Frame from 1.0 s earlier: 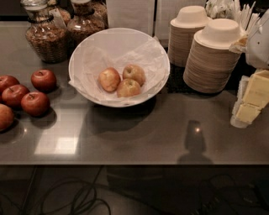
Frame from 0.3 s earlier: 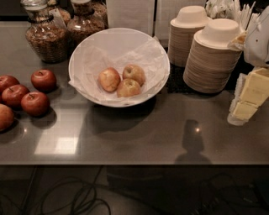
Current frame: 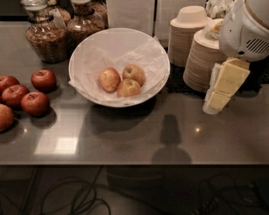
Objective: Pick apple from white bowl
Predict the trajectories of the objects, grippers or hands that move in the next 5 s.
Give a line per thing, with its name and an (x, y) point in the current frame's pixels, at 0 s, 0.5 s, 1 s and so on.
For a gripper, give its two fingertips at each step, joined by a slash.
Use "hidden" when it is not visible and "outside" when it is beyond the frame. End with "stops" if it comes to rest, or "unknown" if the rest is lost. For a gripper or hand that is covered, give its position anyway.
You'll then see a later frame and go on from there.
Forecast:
robot gripper with yellow fingers: (210, 112)/(209, 107) (199, 108)/(198, 103) (169, 97)/(169, 92) (146, 85)/(147, 81) (131, 83)/(133, 77) (121, 86)/(123, 78) (111, 89)/(113, 79) (109, 90)/(112, 75) (108, 92)/(111, 72) (109, 95)/(112, 70) (108, 97)/(112, 72)

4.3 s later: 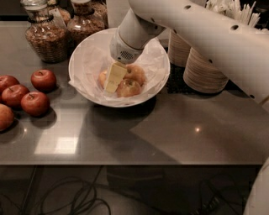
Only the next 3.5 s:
red-yellow apple: (109, 79) (109, 79) (109, 79) (109, 79) (108, 79) (109, 81) (113, 77) (116, 72)
robot gripper with yellow fingers: (109, 94)/(112, 70) (108, 96)/(112, 71) (108, 98)/(111, 73) (107, 99)/(111, 74) (106, 98)/(110, 76) (107, 96)/(111, 75) (111, 91)/(115, 71) (114, 86)/(119, 67)

